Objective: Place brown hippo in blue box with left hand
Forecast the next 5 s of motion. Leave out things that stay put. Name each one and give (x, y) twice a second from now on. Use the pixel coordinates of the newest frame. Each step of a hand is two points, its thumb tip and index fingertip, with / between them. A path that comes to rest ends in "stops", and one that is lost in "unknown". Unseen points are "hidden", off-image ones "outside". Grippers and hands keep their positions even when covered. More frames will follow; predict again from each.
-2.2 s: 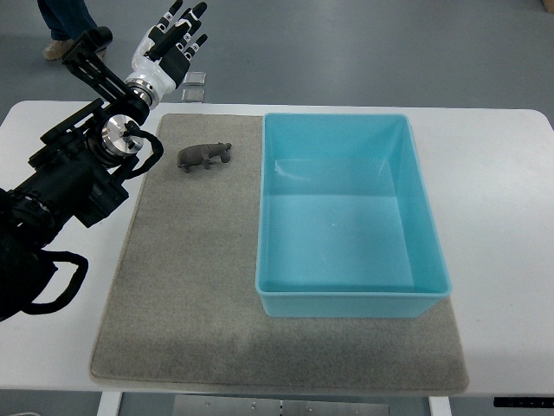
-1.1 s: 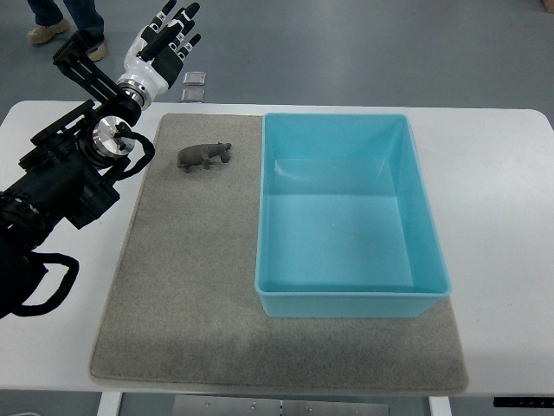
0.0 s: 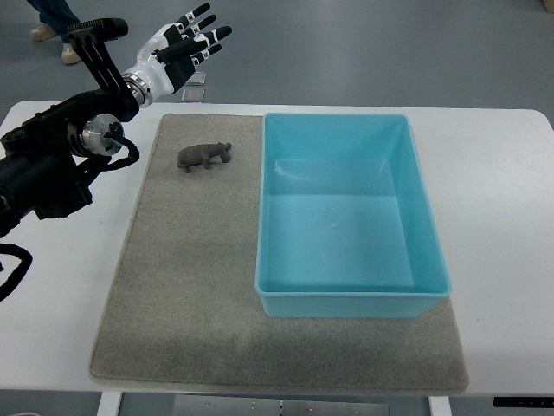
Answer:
left black and white robot hand: (230, 29)/(209, 5) (253, 88)/(245, 36) (234, 129)/(248, 72) (204, 155)/(236, 103) (192, 173)/(230, 126) (198, 179)/(231, 133) (198, 180)/(231, 137) (200, 179)/(232, 136) (202, 177)/(233, 135) (199, 179)/(229, 139) (193, 183)/(222, 147)

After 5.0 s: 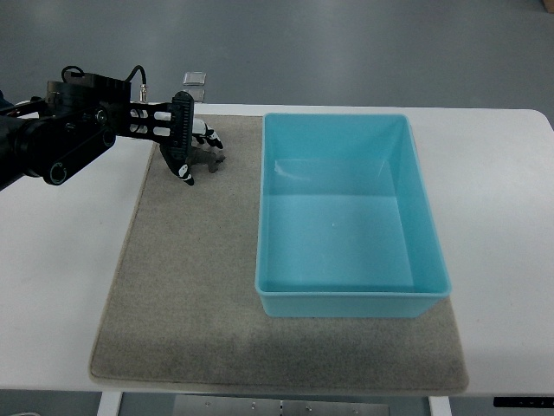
brown toy hippo: (194, 158) (193, 156) (191, 153) (193, 151) (197, 145) (204, 134) (216, 119) (256, 111) (295, 114) (314, 150) (313, 172)
left black and white robot hand: (192, 184)/(222, 147) (197, 174)/(219, 150) (204, 154)/(213, 147) (205, 152)/(215, 144) (207, 145)/(217, 136) (209, 132)/(220, 122) (220, 115)/(232, 107) (259, 108)/(272, 102) (296, 111)/(310, 107) (314, 145)/(329, 145) (313, 168)/(328, 167)

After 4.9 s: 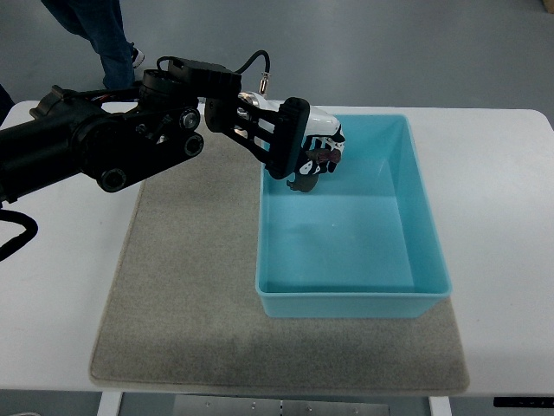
brown toy hippo: (313, 170) (315, 180) (319, 198) (320, 201) stops
left black and white robot hand: (313, 166)/(327, 165) (316, 175)/(330, 174) (314, 193)/(361, 157) (297, 156)/(329, 113) (277, 106)/(282, 64) (257, 56)/(235, 15) (244, 24)/(212, 1) (222, 15)/(194, 6) (197, 5)/(176, 4) (196, 11)/(178, 10) (194, 12)/(176, 10)

